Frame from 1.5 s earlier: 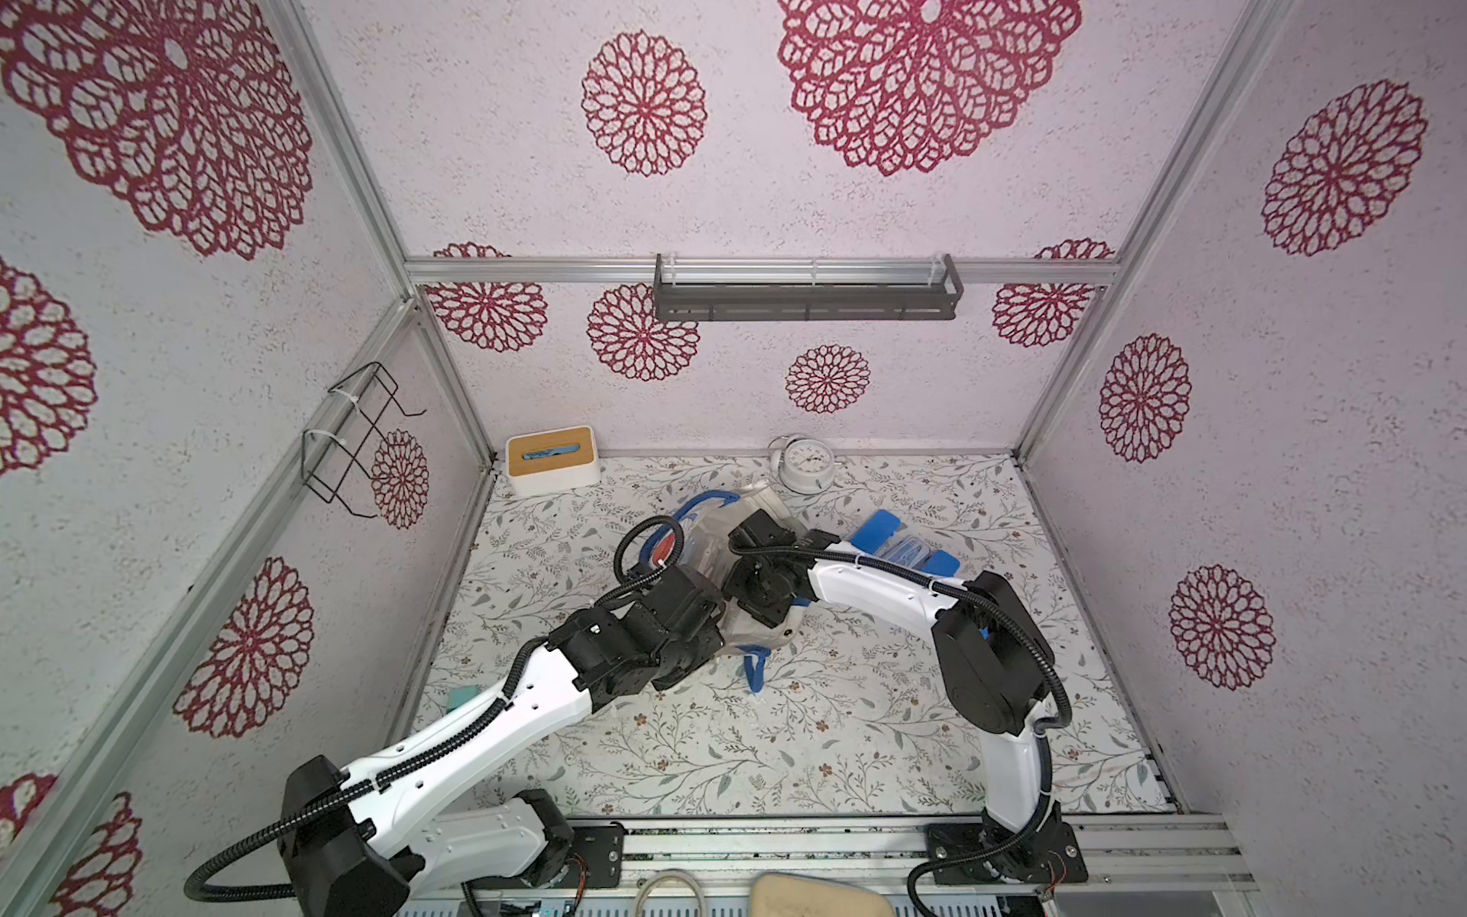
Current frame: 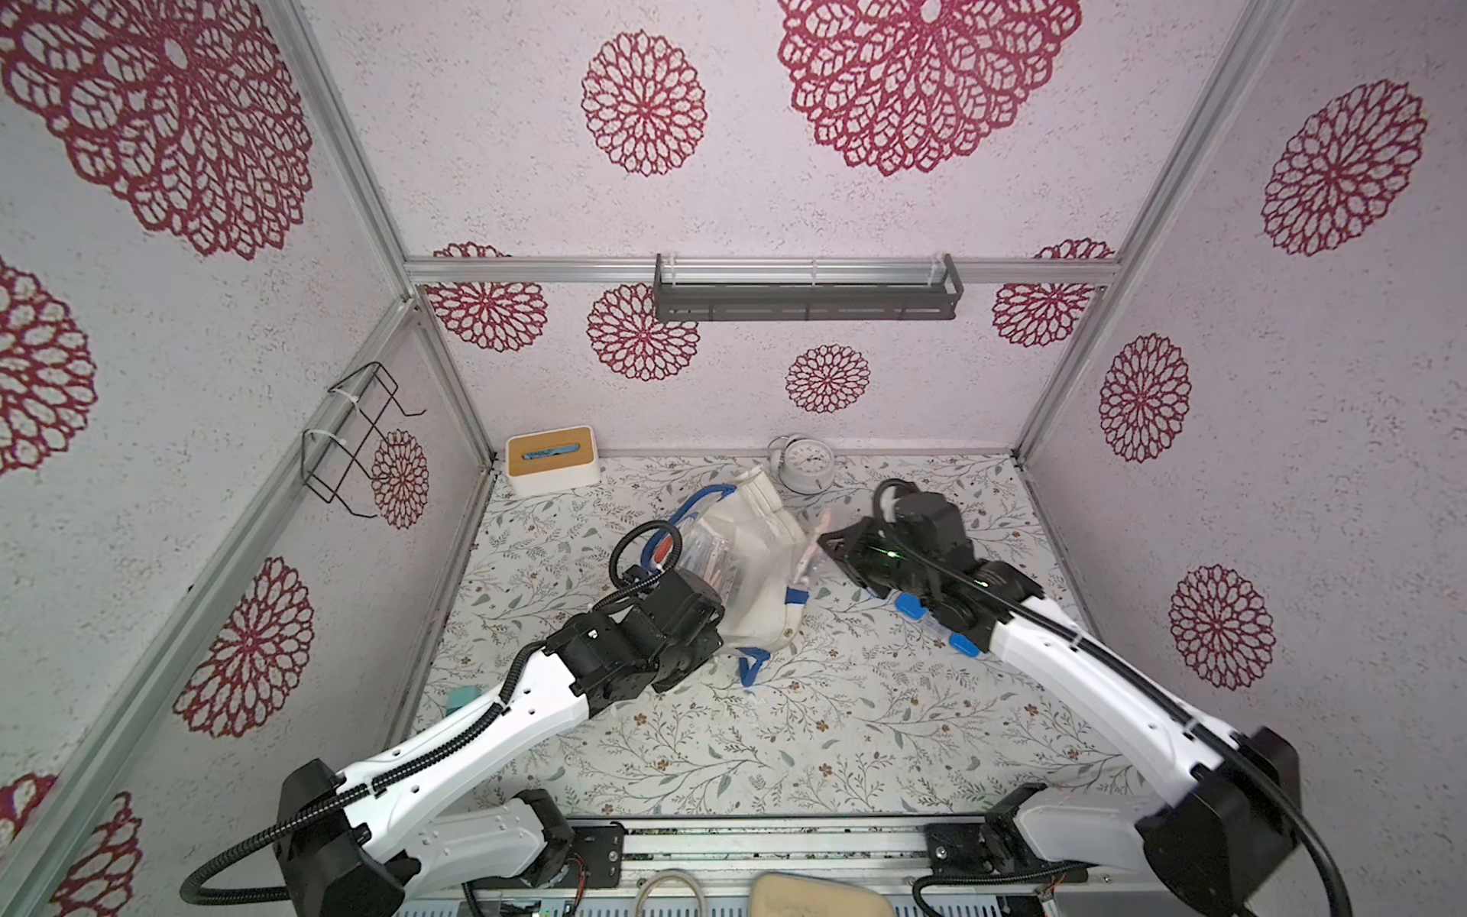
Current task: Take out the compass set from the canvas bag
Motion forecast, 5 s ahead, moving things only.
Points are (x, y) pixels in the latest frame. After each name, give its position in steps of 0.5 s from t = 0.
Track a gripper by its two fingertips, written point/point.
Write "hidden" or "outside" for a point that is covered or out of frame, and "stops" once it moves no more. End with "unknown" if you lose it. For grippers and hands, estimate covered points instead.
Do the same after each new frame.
clear compass case with pink insert: (814, 546) (851, 564) (828, 589) (825, 594) (822, 598) (821, 601) hidden hidden hidden (821, 601) hidden
robot's right gripper: (820, 541)/(825, 546) (861, 602)/(865, 608) (830, 580)/(833, 586) (820, 588)/(831, 609) (828, 540)/(844, 562) (743, 569)/(760, 583) (709, 563)/(733, 582) (722, 580)/(751, 600) (717, 589)/(730, 599) (719, 584)/(725, 589) (727, 573)/(734, 578)

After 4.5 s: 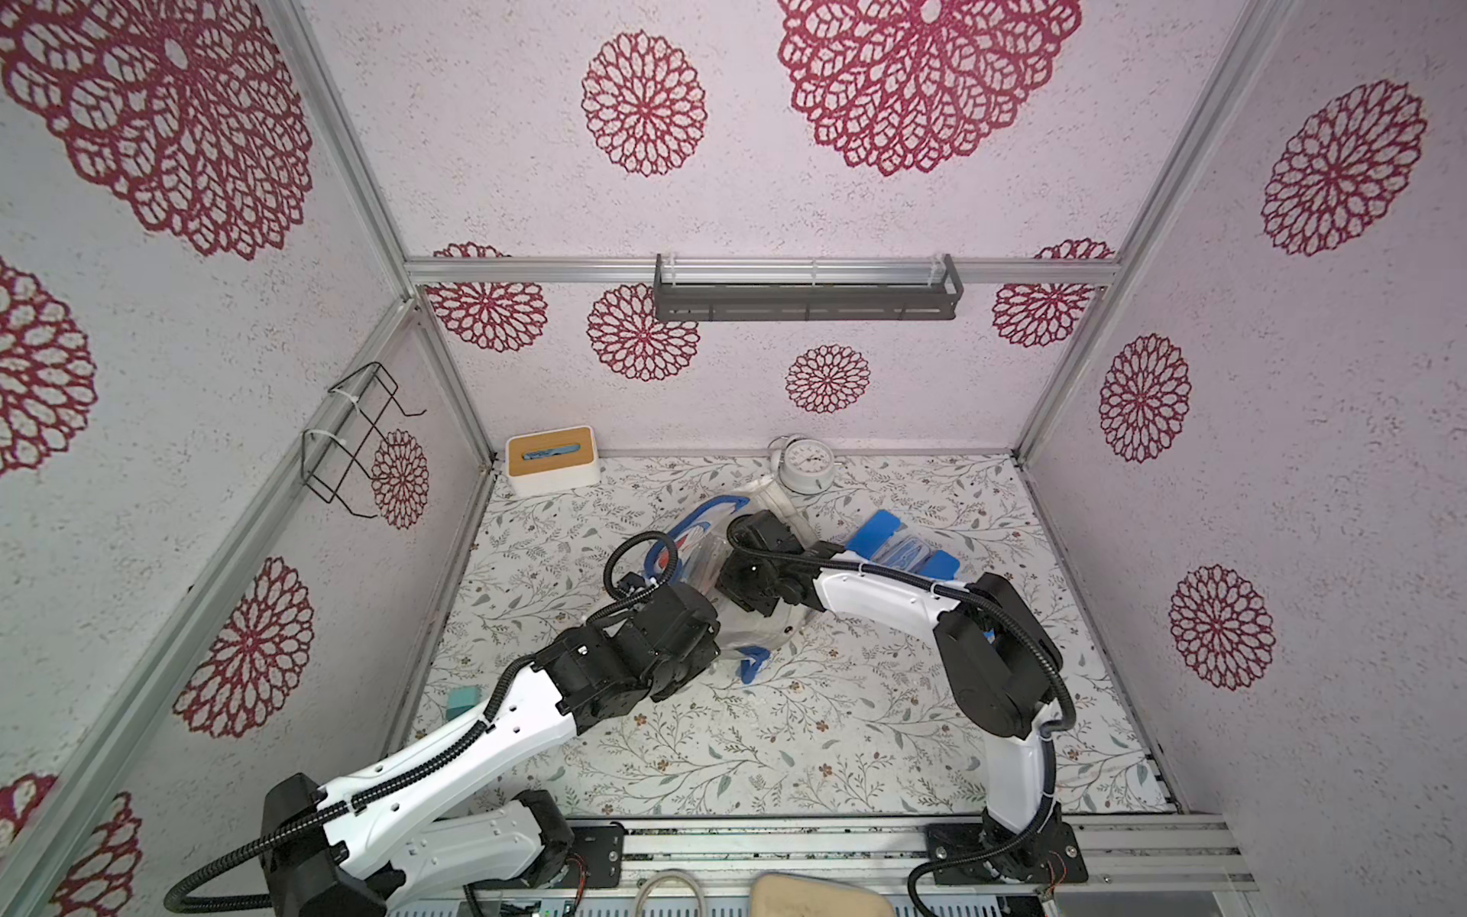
clear compass case with grey insert: hidden (722, 566) (797, 601) (855, 630) (847, 629) stops
robot's right gripper: (719, 584)/(725, 589) (727, 573)/(734, 578) (829, 544)/(834, 550) (853, 645)/(857, 652) (836, 629)/(840, 637) (833, 619)/(847, 647) (808, 567)/(820, 583) (724, 577)/(742, 594) (700, 566)/(725, 590) (692, 565)/(708, 585) (695, 567)/(701, 575)

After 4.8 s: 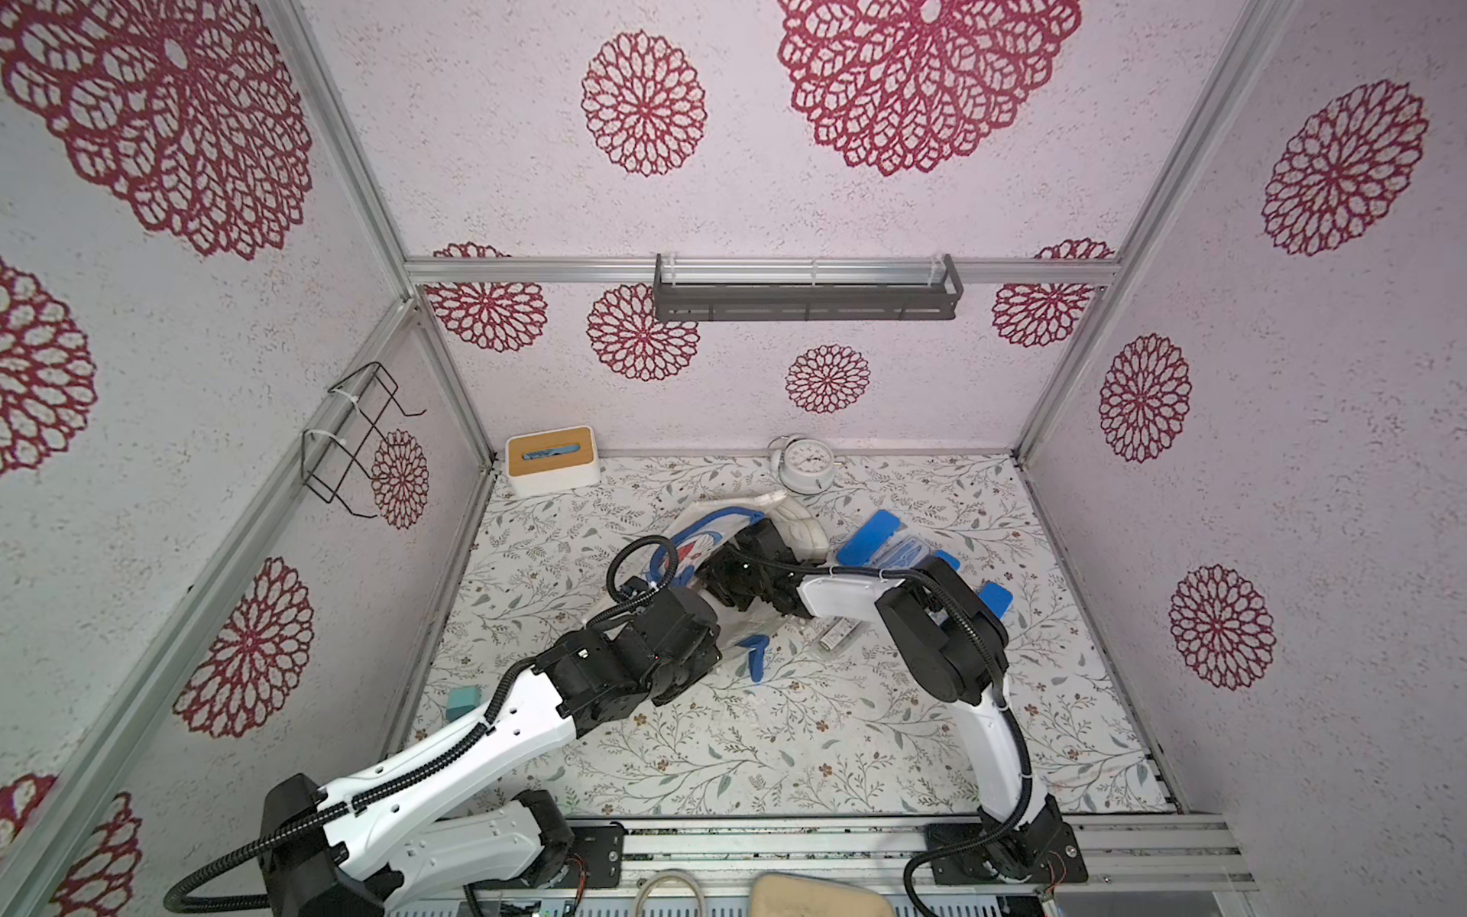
clear compass case with salmon insert: hidden hidden hidden hidden hidden hidden hidden hidden hidden (713, 566) (757, 558)
robot's right gripper: (695, 568)/(703, 580) (697, 565)/(700, 572) (694, 554)/(702, 569) (694, 554)/(704, 577) (697, 562)/(708, 585) (695, 560)/(704, 579) (699, 565)/(705, 578) (699, 562)/(707, 580) (703, 564)/(709, 577) (708, 561)/(710, 568) (739, 561)/(742, 567)

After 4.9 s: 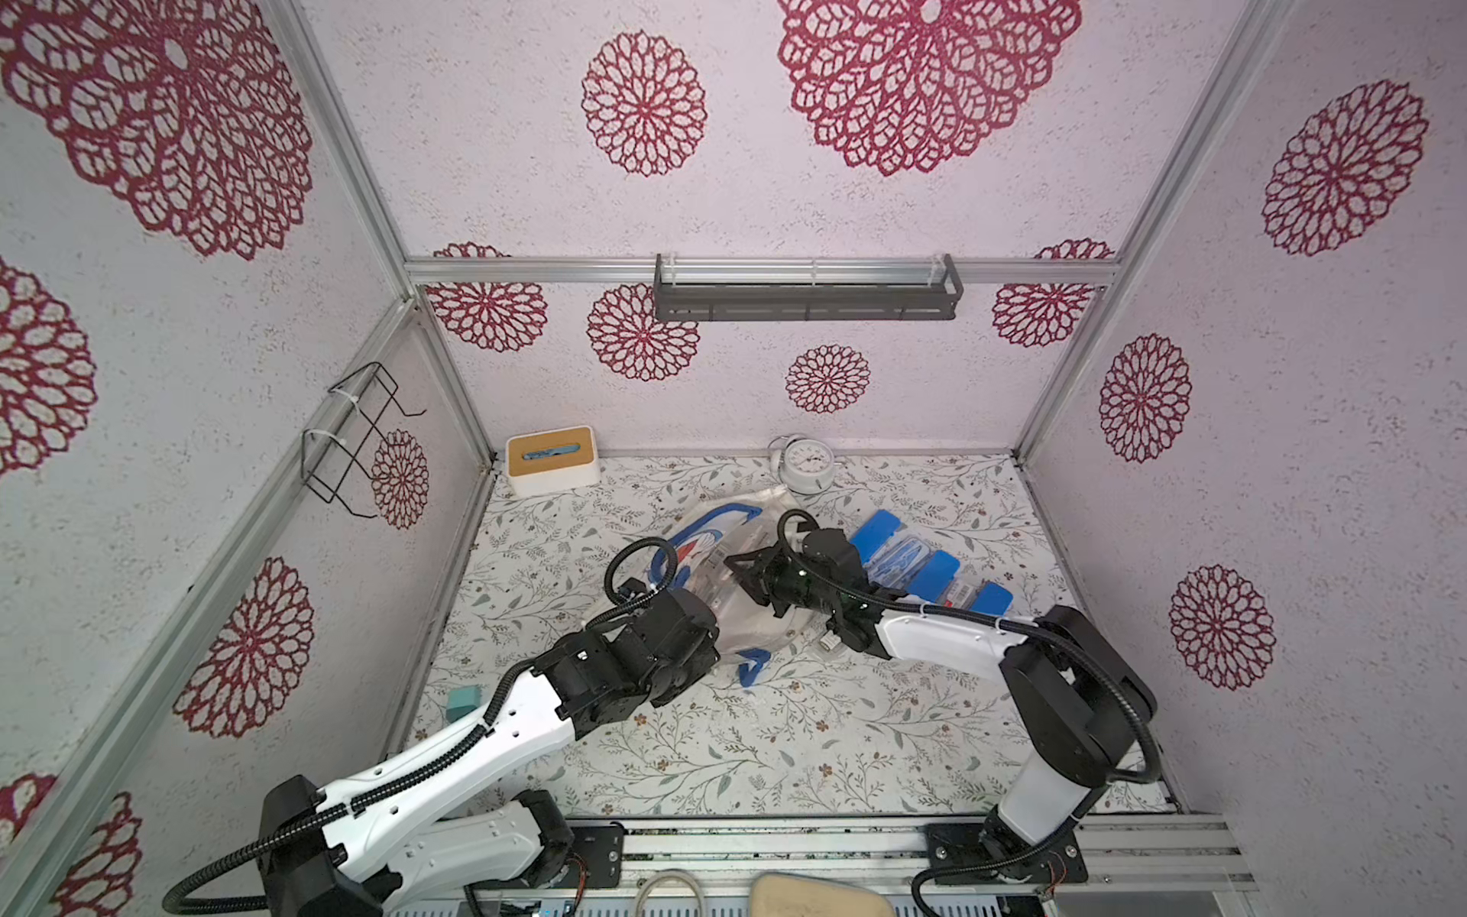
clear compass case with salmon insert: (729, 557) (869, 559) (878, 653) stops
robot's right gripper: (727, 561)/(730, 567) (849, 569)/(852, 575) (867, 663)/(871, 669) (858, 649)/(867, 665) (854, 590)/(864, 607) (748, 591)/(760, 607) (729, 572)/(749, 601) (715, 566)/(729, 590) (710, 563)/(718, 579) stops

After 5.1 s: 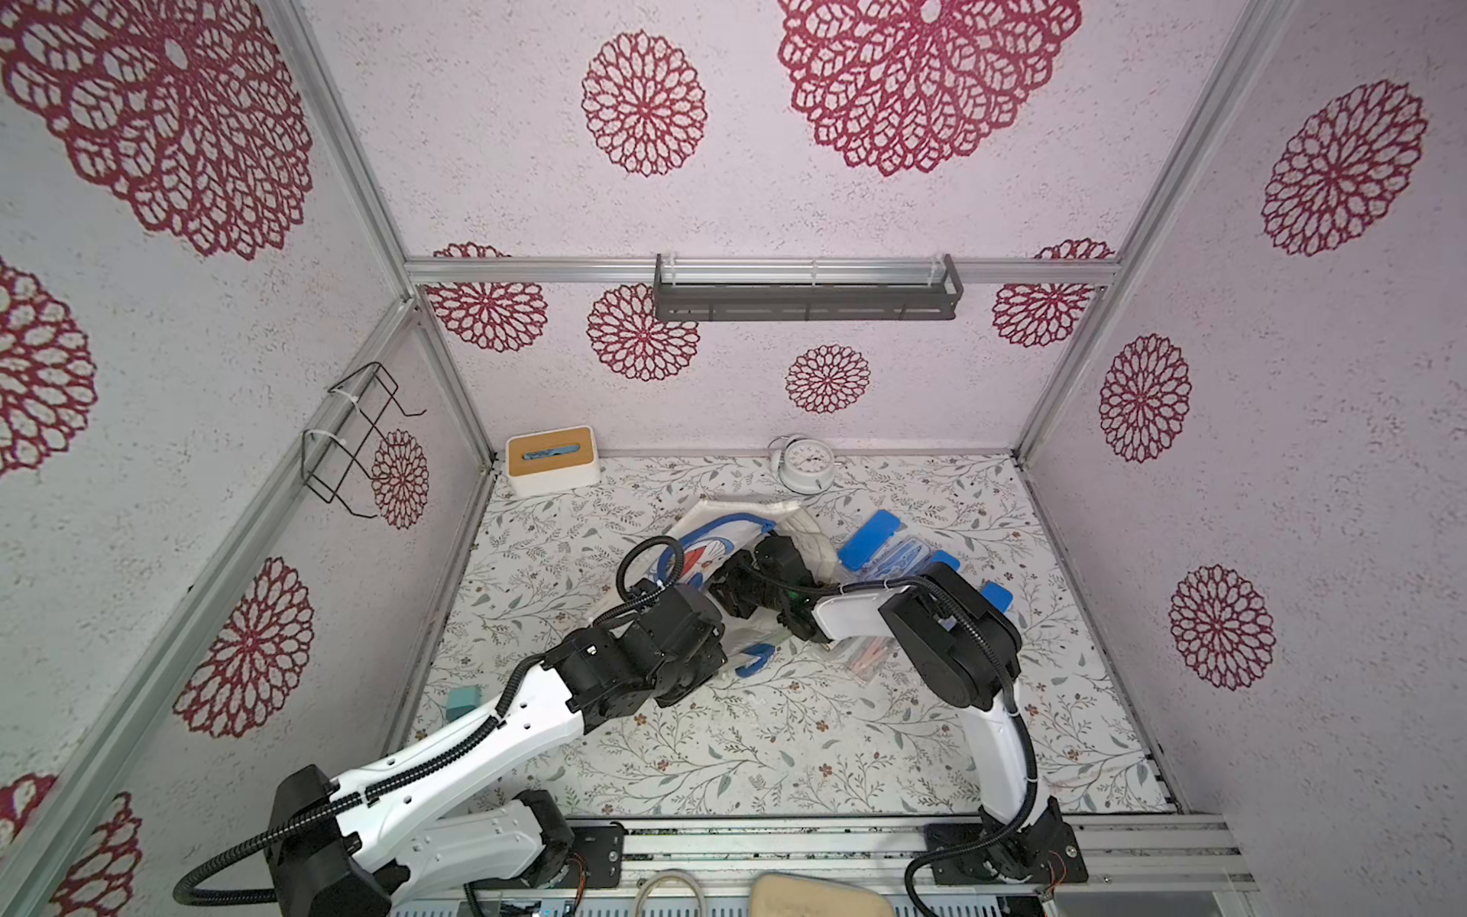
clear compass case with bluish insert: hidden hidden hidden hidden (715, 573) (751, 561) (874, 559) (905, 651) (908, 672) stops
robot's left gripper: (712, 658)/(714, 657) (704, 659)/(706, 657) (697, 660)/(699, 658) (695, 661)/(697, 660) (707, 654)/(709, 653) (710, 642)/(712, 641) stops
robot's right gripper: (699, 560)/(709, 583) (694, 567)/(703, 586) (688, 567)/(691, 575) (696, 569)/(698, 576) (709, 564)/(711, 571) (753, 571)/(756, 577) (865, 551)/(868, 557) (901, 675)/(905, 682) (907, 684)/(912, 691) (907, 671)/(913, 681) (908, 619)/(922, 640)

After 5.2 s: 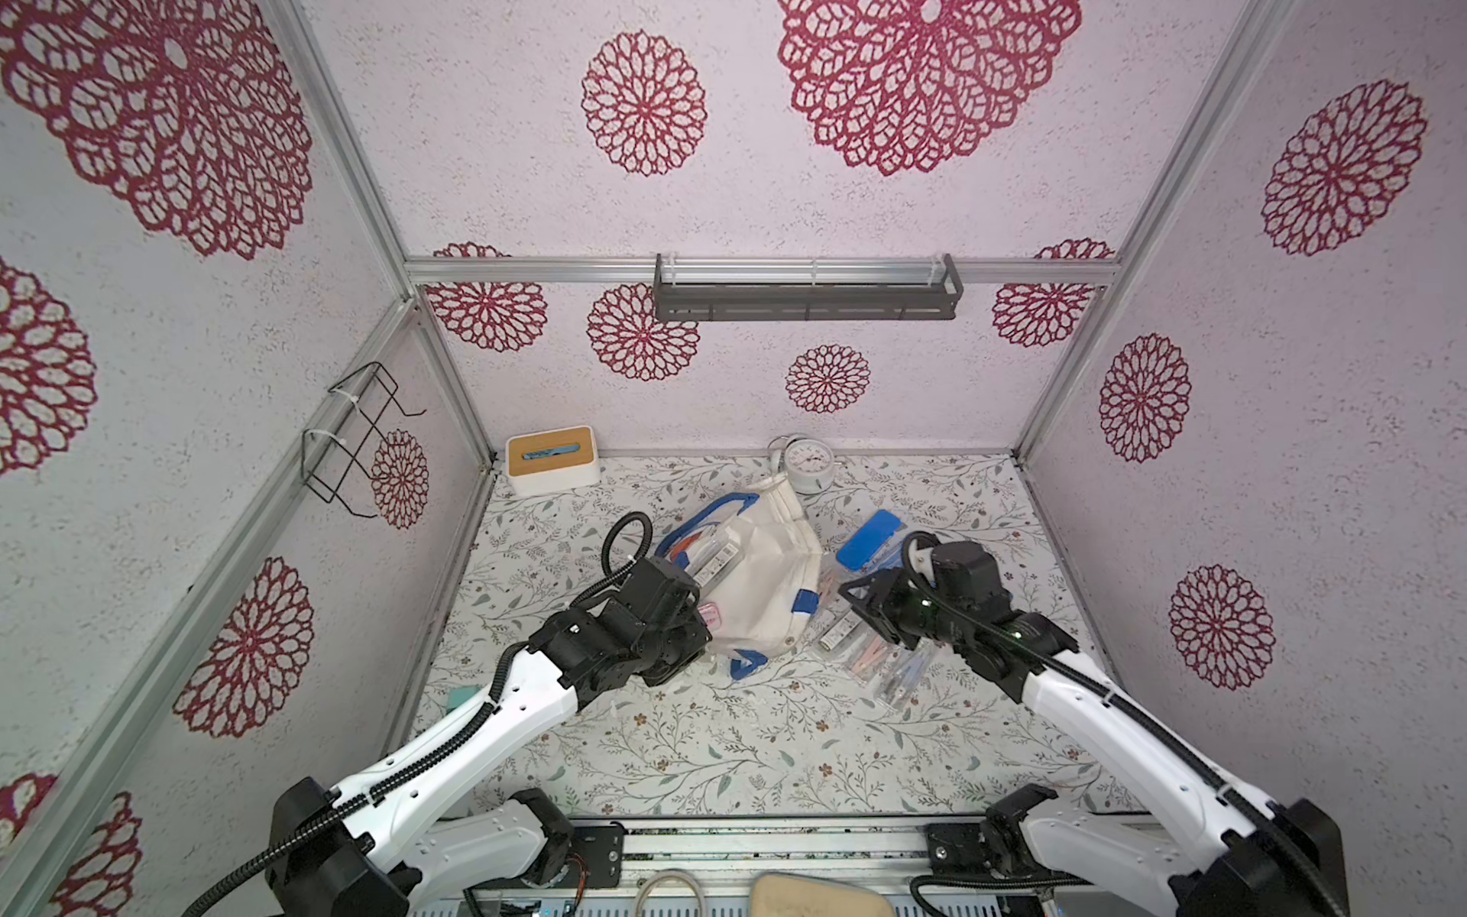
robot's left gripper: (703, 642)/(705, 640) (709, 655)/(711, 653) (709, 659)/(711, 657) (709, 660)/(711, 659) (710, 662)/(712, 660) (702, 668)/(704, 666) stops
robot's right gripper: (840, 590)/(851, 605) (729, 585)/(741, 606) (706, 573)/(717, 604) (705, 580)/(716, 611) (701, 604)/(716, 634) (686, 576)/(689, 603) (702, 586)/(709, 613) (707, 610)/(723, 642) (691, 616)/(701, 639) (689, 614)/(690, 620) (705, 598)/(715, 621)

